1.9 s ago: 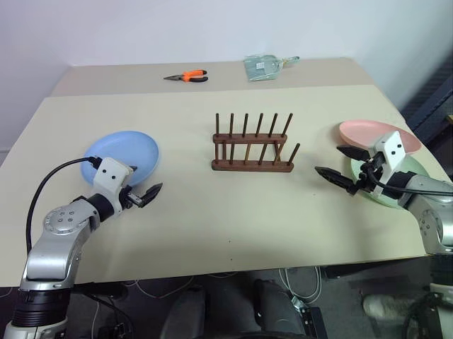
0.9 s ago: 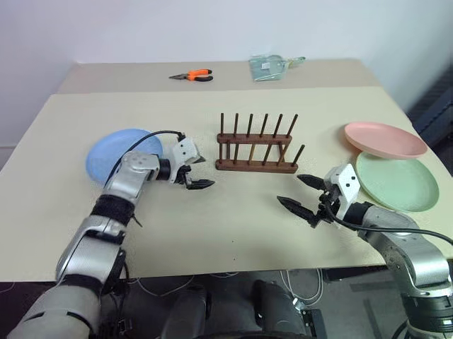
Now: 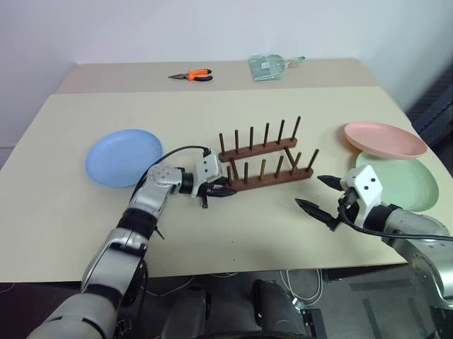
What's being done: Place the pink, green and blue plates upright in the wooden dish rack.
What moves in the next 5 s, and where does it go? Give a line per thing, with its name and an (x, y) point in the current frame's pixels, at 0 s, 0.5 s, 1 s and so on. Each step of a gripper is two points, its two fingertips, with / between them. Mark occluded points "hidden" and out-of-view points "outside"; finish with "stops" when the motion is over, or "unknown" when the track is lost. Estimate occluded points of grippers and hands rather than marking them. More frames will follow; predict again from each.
wooden dish rack: (266, 159) (277, 184) (277, 184) (273, 165) (266, 152) (268, 149) (265, 148) (265, 148) (268, 149) (270, 150) (266, 149)
pink plate: (386, 141) (386, 141) (386, 141) (386, 141) (382, 139) (382, 139) (381, 135) (377, 47) (324, 88) (317, 119) (309, 123)
left gripper: (229, 180)/(237, 191) (238, 196)/(242, 212) (218, 215)/(220, 219) (250, 198)/(252, 202) (236, 180)/(239, 184) (241, 190)/(243, 194) (253, 191)/(255, 195) (245, 190)/(247, 194) (251, 189)/(253, 194) (249, 190)/(251, 195) (255, 195)/(257, 199)
right gripper: (316, 177)/(294, 198) (338, 194)/(317, 215) (318, 219)/(316, 222) (302, 184)/(299, 186) (299, 173)/(297, 176) (384, 128)/(357, 159) (394, 145)/(389, 150) (367, 83)/(360, 85) (323, 107)/(317, 109) (368, 93)/(350, 99) (372, 164)/(349, 171)

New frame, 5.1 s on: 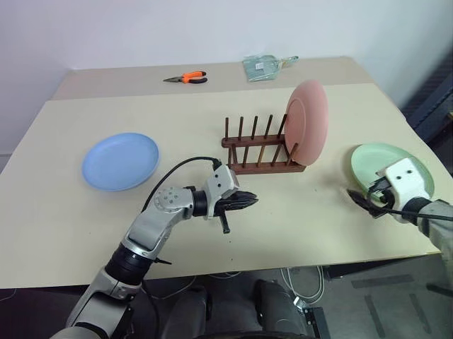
green plate: (392, 175) (400, 173) (347, 146) (295, 119) (277, 127) (274, 125) (275, 125) (271, 124) stops
blue plate: (120, 161) (120, 161) (120, 161) (120, 161) (120, 161) (120, 161) (126, 157) (163, 124) (175, 115) (190, 78) (234, 83)
left gripper: (256, 196)/(258, 200) (254, 198)/(256, 202) (251, 198)/(253, 203) (248, 199)/(250, 203) (240, 185)/(250, 203) (98, 139)/(127, 133) (106, 174)/(112, 179) (125, 120)/(127, 125) (135, 111)/(136, 116) (49, 100)/(81, 94) (147, 152)/(174, 164)
right gripper: (371, 183)/(347, 189) (379, 176)/(374, 182) (335, 139)/(331, 144) (292, 102)/(289, 107) (298, 80)/(281, 80) (243, 84)/(228, 134) (218, 140)/(205, 180) (209, 118)/(202, 160) (193, 143)/(195, 157) (203, 115)/(194, 120) (233, 99)/(227, 99)

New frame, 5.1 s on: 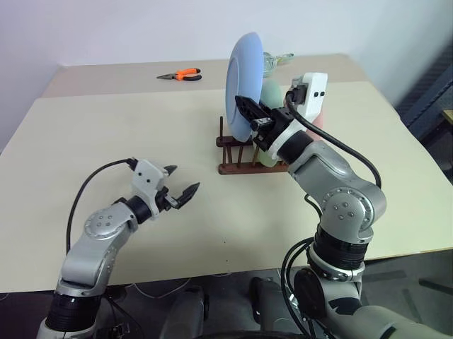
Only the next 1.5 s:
blue plate: (244, 87) (241, 102) (241, 113) (241, 125)
right gripper: (240, 97)/(235, 96) (268, 109)/(260, 114) (307, 120)/(293, 132) (345, 130)/(326, 149)

